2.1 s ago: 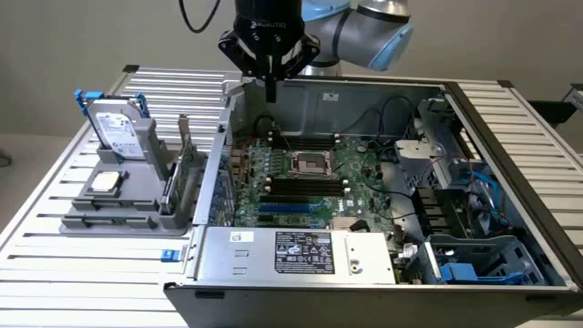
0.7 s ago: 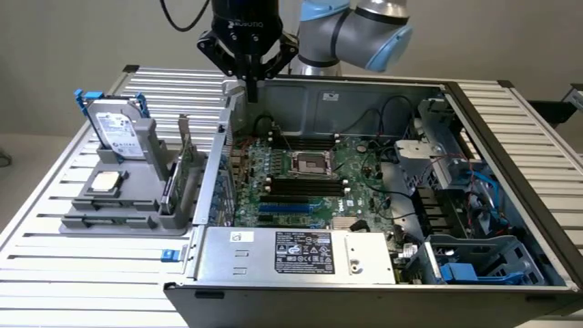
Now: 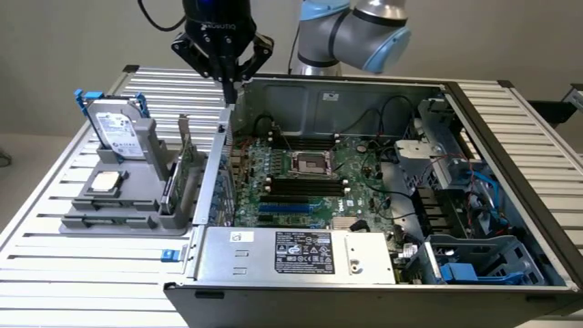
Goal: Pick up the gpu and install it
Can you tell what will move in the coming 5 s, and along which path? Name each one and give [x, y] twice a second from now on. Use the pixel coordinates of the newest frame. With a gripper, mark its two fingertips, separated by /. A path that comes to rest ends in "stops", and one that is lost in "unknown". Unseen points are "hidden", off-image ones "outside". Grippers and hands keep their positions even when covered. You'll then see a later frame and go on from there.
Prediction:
gripper: [231, 101]/[231, 101] [216, 103]/[215, 103] [201, 107]/[201, 107] [187, 112]/[187, 112] [175, 118]/[175, 118] [168, 128]/[168, 128] [162, 132]/[162, 132] [162, 132]/[162, 132] [162, 132]/[162, 132] [162, 132]/[162, 132] [167, 133]/[157, 132]

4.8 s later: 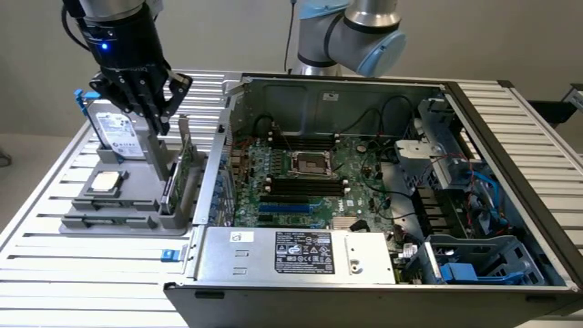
gripper: [164, 132]/[160, 132] [170, 133]/[153, 132] [173, 137]/[152, 136] [175, 141]/[154, 140] [176, 145]/[155, 145] [177, 150]/[157, 149] [179, 153]/[158, 153] [180, 157]/[160, 157] [181, 161]/[161, 161] [182, 165]/[163, 164] [183, 168]/[164, 168]

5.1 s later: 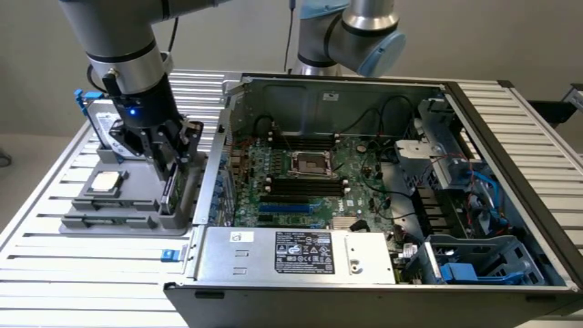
gripper: [183, 169]/[164, 169] [184, 172]/[165, 172] [185, 176]/[167, 176] [187, 178]/[168, 178] [187, 179]/[169, 179] [187, 179]/[169, 179] [183, 179]/[173, 179] [183, 179]/[173, 179] [183, 179]/[174, 179] [183, 178]/[173, 178] [180, 172]/[170, 172]

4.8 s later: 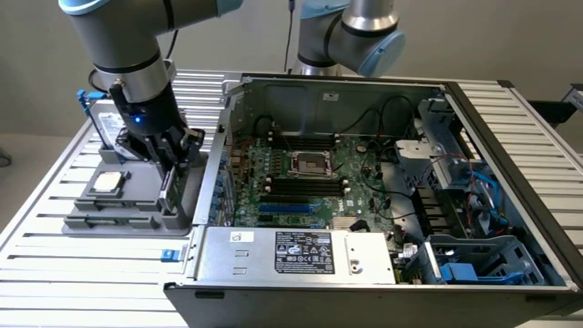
graphics card: [177, 172] [174, 165] [171, 156] [169, 149] [168, 142] [170, 132] [182, 120] [194, 108] [206, 97] [220, 96] [237, 99]
gripper: [182, 175]/[172, 174] [179, 167]/[169, 166] [177, 158]/[166, 157] [174, 148]/[163, 148] [172, 139]/[161, 138] [176, 128]/[164, 128] [187, 116]/[175, 116] [199, 104]/[186, 103] [212, 91]/[199, 90] [227, 90]/[213, 89] [244, 90]/[231, 90]

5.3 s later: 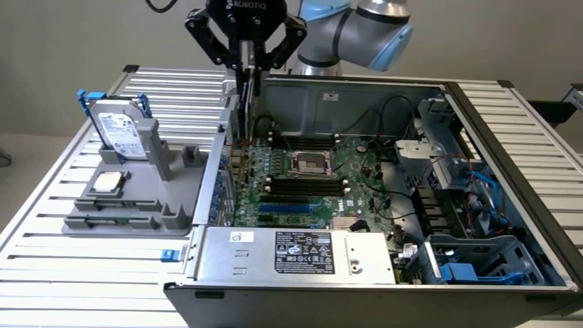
graphics card: [247, 101] [265, 106] [282, 108] [296, 107] [309, 107] [318, 108] stops
gripper: [254, 92]/[241, 91] [272, 96]/[259, 96] [287, 100]/[274, 99] [298, 100]/[286, 99] [313, 100]/[301, 100] [321, 102]/[310, 101] stops

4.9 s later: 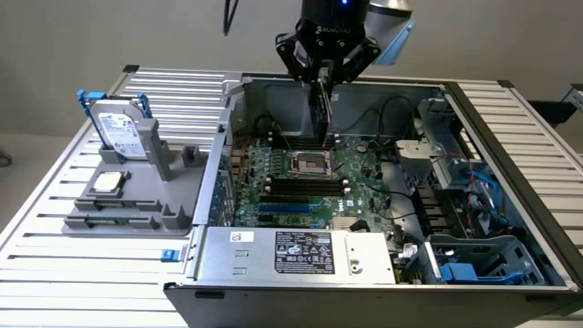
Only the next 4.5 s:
graphics card: [318, 108] [317, 109] [317, 110] [315, 111] [314, 111] [313, 112] [311, 114] [310, 116] [308, 118] [306, 120]
gripper: [324, 102]/[312, 102] [323, 104]/[311, 105] [321, 107]/[311, 108] [320, 110]/[310, 111] [319, 112]/[309, 115] [318, 115]/[309, 118] [317, 117]/[309, 121] [316, 120]/[308, 124] [316, 123]/[308, 127] [315, 125]/[308, 130]

